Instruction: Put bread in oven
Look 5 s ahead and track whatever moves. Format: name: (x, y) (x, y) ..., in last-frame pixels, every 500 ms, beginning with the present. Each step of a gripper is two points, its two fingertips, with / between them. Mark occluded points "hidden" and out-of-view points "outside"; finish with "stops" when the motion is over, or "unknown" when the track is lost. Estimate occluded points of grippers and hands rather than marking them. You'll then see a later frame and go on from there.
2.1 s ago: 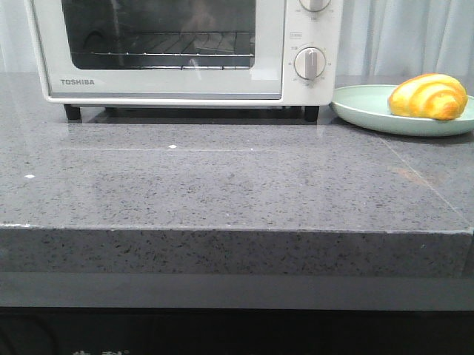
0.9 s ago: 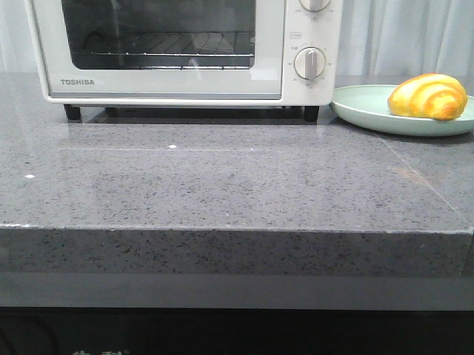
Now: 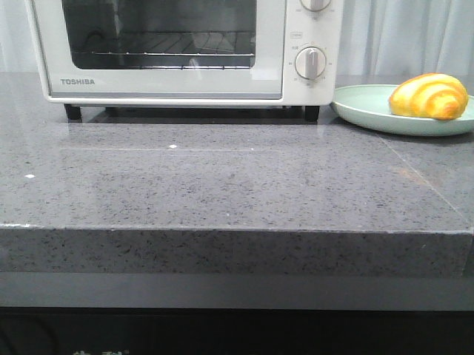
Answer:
oven door with glass window: (161, 38) (161, 38) (161, 38) (161, 38) (158, 58) (154, 83) (151, 103) (149, 120) (148, 124) stops
wire oven rack: (173, 46) (173, 46) (173, 46) (173, 46) (173, 47) (172, 48) (171, 51) (169, 56) stops
robot's left gripper: outside outside outside outside outside (133, 90)/(133, 90) (102, 50)/(102, 50) outside outside stops
robot's right gripper: outside outside outside outside outside outside outside outside outside (428, 59)/outside (435, 75)/(463, 85)

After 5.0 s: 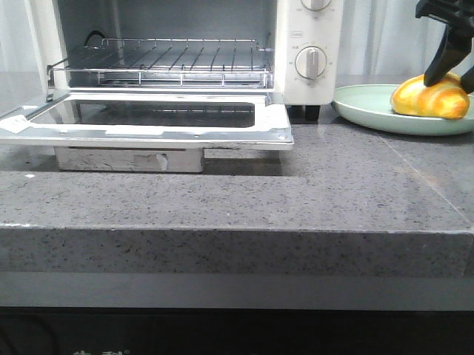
yellow croissant bread: (430, 97) (446, 32) (414, 41) (231, 24) (203, 30) (196, 36) (195, 39) (194, 42) stops
robot's right gripper: (435, 75)/(464, 86) (459, 6)/outside outside/(459, 15) outside/(259, 5) (189, 3)/(213, 21) (179, 5)/(216, 31) outside outside outside outside outside

